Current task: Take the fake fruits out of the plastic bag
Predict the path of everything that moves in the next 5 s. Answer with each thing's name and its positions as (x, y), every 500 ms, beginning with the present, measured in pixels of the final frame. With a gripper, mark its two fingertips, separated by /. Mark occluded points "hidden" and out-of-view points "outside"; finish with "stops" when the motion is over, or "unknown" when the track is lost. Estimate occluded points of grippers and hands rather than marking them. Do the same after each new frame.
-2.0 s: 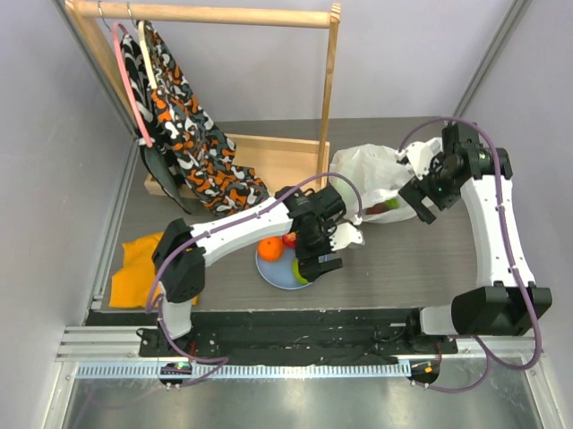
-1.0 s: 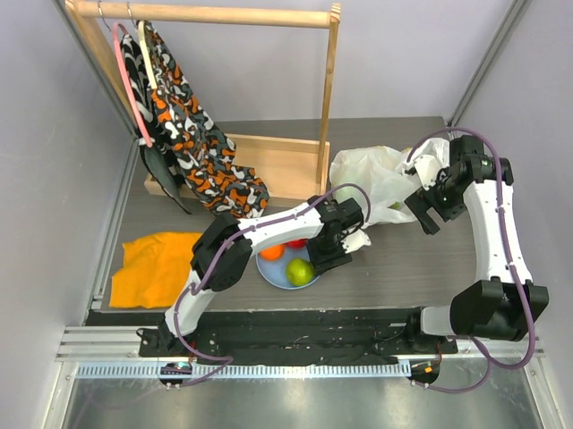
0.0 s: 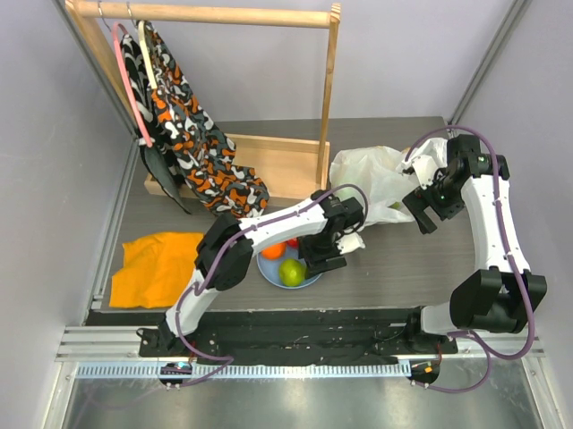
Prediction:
green pear: (292, 273) (289, 272) (293, 272) (307, 264) (316, 246) (316, 249) (314, 259) stops
robot's left gripper: (302, 260)/(308, 279) (293, 263)/(299, 282) (298, 264)/(304, 281) (306, 252)/(311, 271) (315, 235)/(324, 252) (313, 245)/(322, 263) (312, 249)/(321, 267) (311, 251)/(324, 282) (342, 203)/(360, 239) (370, 207)/(382, 240) (399, 195)/(404, 222)
robot's right gripper: (423, 231)/(448, 211) (423, 231)/(448, 211) (423, 230)/(447, 211) (420, 229)/(446, 212) (421, 235)/(448, 220) (426, 239)/(454, 224) (426, 246)/(453, 231) (425, 243)/(453, 228) (423, 204)/(452, 187) (427, 183)/(459, 173) (445, 171)/(476, 168)

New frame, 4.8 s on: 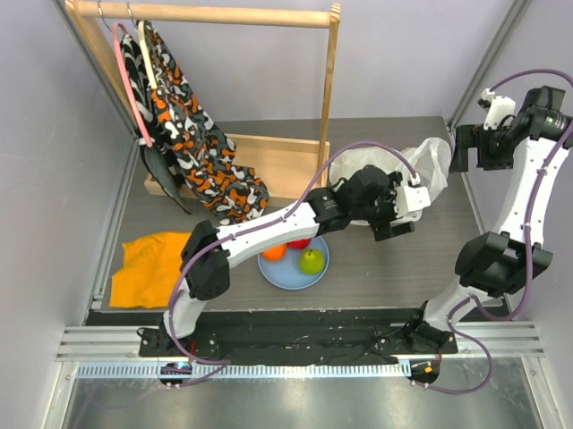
robot's left gripper: (393, 197)/(401, 228) (396, 217)/(396, 225) (374, 192)/(374, 192) (329, 182)/(329, 182) (337, 186)/(337, 186) (333, 177)/(333, 177) (334, 179)/(334, 180) (333, 183)/(333, 183) (331, 188)/(331, 188) stops
robot's right gripper: (449, 170)/(483, 167) (437, 174)/(465, 166) (405, 192)/(425, 187) (407, 237)/(430, 234) (371, 205)/(384, 189) (359, 189)/(378, 183) (349, 174)/(369, 168) (371, 235)/(393, 226) (358, 193)/(380, 185) (346, 176)/(368, 167) (330, 186)/(348, 176)

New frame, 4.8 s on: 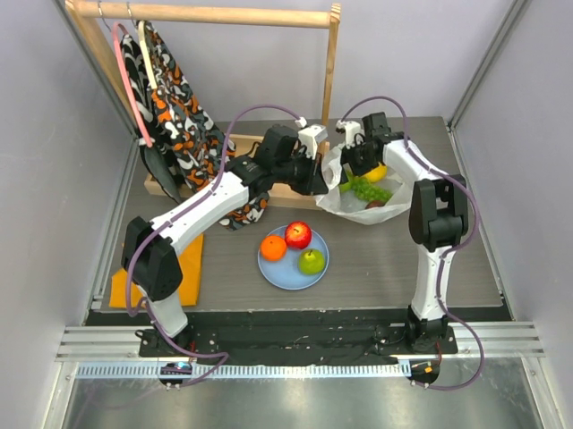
white plastic bag: (372, 183) (374, 181) (387, 189) (390, 183) (389, 179) (385, 175) (384, 175) (385, 178) (387, 179) stops
green apple: (352, 181) (358, 178) (370, 182) (384, 197) (388, 206) (388, 200) (387, 201) (386, 205) (400, 199) (391, 205) (334, 240)
dark red plum: (375, 208) (376, 208) (368, 197) (364, 202) (362, 205) hidden hidden hidden hidden (363, 200) hidden
yellow mango: (372, 173) (378, 173) hidden (371, 192) (372, 190) (375, 186) stops
green grape bunch: (372, 191) (378, 189) (387, 190) (396, 212) (401, 222) (402, 222) (404, 223) stops
robot's left gripper: (327, 190)/(327, 190) (326, 188)/(326, 188) (326, 168)/(334, 173) (326, 166)/(338, 173) (325, 165)/(337, 173) (324, 168)/(335, 176) (320, 158)/(333, 168) (307, 157)/(321, 169) (298, 149)/(313, 163) (271, 131)/(289, 150) (205, 134)/(229, 150)
robot's right gripper: (334, 183)/(354, 172) (337, 184)/(354, 174) (366, 188)/(381, 175) (381, 200)/(400, 198) (378, 200)/(401, 199) (368, 196)/(391, 192) (374, 191)/(395, 188) (374, 207)/(398, 199) (385, 204)/(403, 196) (418, 208)/(439, 195) (333, 243)/(335, 218)

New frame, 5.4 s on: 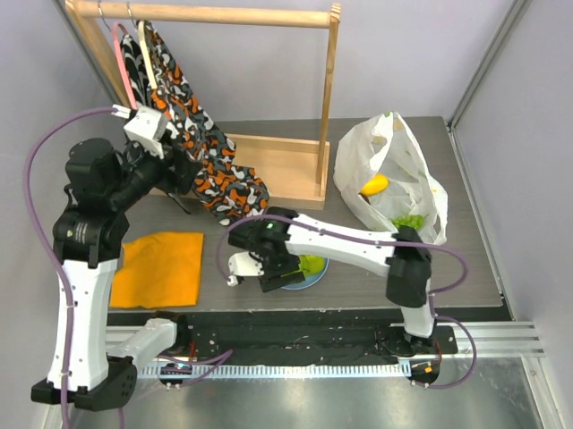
white plastic bag: (389, 181) (389, 181) (389, 181) (389, 181) (389, 181) (388, 183) (383, 190) (376, 190) (374, 188) (377, 193) (374, 206)
dark red plum: (363, 200) (363, 200) (363, 200) (363, 200) hidden hidden hidden (353, 206) (354, 204) (382, 195) (380, 234)
yellow mango: (372, 185) (372, 185) (372, 185) (372, 185) hidden (371, 185) (366, 186) (360, 191) (369, 190) (376, 192) (373, 212)
green grape bunch: (407, 224) (407, 224) (407, 224) (407, 224) hidden (406, 224) (400, 225) (385, 232) stops
robot's left gripper: (175, 150)/(202, 162) (167, 160)/(193, 169) (166, 161)/(192, 167) (170, 154)/(194, 160) (217, 118)/(237, 130) (313, 175)/(324, 193) (307, 175)/(319, 192) (307, 178)/(319, 194) (303, 178)/(315, 195) (295, 170)/(308, 189) (273, 160)/(288, 180)
robot's right gripper: (298, 277)/(290, 253) (303, 277)/(288, 257) (305, 279)/(283, 256) (291, 270)/(267, 246) (367, 208)/(374, 167) (400, 226)/(415, 209) (361, 223)/(371, 212) (356, 203)/(370, 193) (346, 207)/(359, 200) (388, 195)/(404, 185) (389, 240)/(400, 225)

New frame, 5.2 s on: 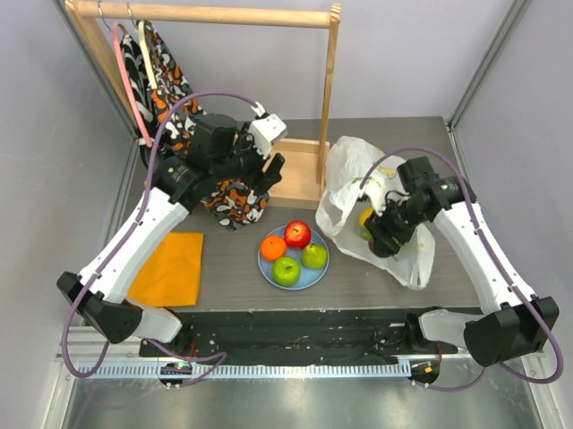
white plastic bag: (373, 210) (372, 211) (372, 212) (372, 211) (372, 211) (372, 210) (371, 211) (370, 211) (369, 211) (369, 207) (368, 196)
dark red plum: (380, 246) (391, 279) hidden hidden (329, 283) hidden (312, 274) (312, 274) hidden (312, 274) (312, 274)
yellow mango: (372, 218) (377, 217) hidden hidden hidden hidden hidden hidden hidden (386, 214) (386, 207)
robot's left gripper: (264, 158)/(281, 177) (259, 157)/(276, 175) (281, 169)/(294, 188) (274, 164)/(288, 183) (244, 153)/(262, 168) (232, 157)/(251, 171) (236, 157)/(254, 171) (237, 157)/(256, 170) (244, 151)/(261, 163) (248, 152)/(264, 164) (248, 154)/(265, 166)
robot's right gripper: (377, 252)/(385, 237) (384, 281)/(389, 266) (394, 266)/(398, 247) (370, 305)/(368, 286) (328, 291)/(323, 273) (313, 280)/(309, 262) (312, 288)/(306, 263) (306, 283)/(300, 251) (366, 288)/(359, 266) (376, 239)/(376, 221) (377, 218)/(380, 200)

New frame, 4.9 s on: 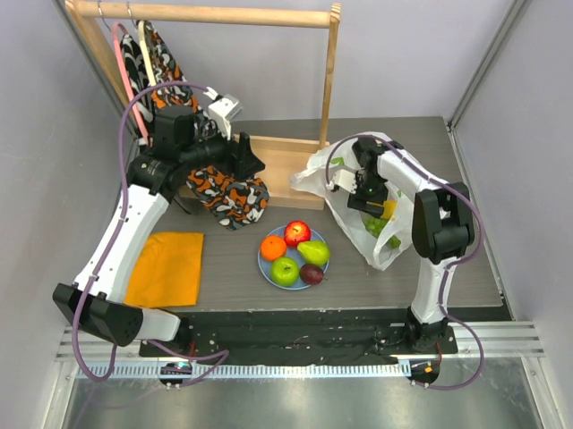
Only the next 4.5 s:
white plastic bag: (366, 196) (372, 196) (381, 200) stops
yellow mango: (385, 208) (389, 204) (396, 232) (361, 263) (305, 245) (296, 247) stops
green grape bunch: (381, 231) (381, 230) (392, 233) (387, 236) (383, 234) hidden hidden hidden (393, 237) (397, 235)
robot's left gripper: (248, 152)/(264, 165) (248, 155)/(264, 168) (247, 155)/(264, 168) (246, 154)/(263, 167) (236, 152)/(254, 165) (231, 154)/(249, 166) (229, 155)/(248, 168) (229, 154)/(247, 167) (235, 148)/(253, 162) (239, 148)/(256, 161)
robot's right gripper: (376, 218)/(379, 200) (379, 216)/(384, 202) (380, 233)/(385, 215) (337, 269)/(336, 252) (284, 252)/(286, 237) (276, 254)/(279, 240) (275, 259)/(279, 242) (273, 258)/(279, 231) (363, 259)/(366, 243) (392, 243)/(403, 225)

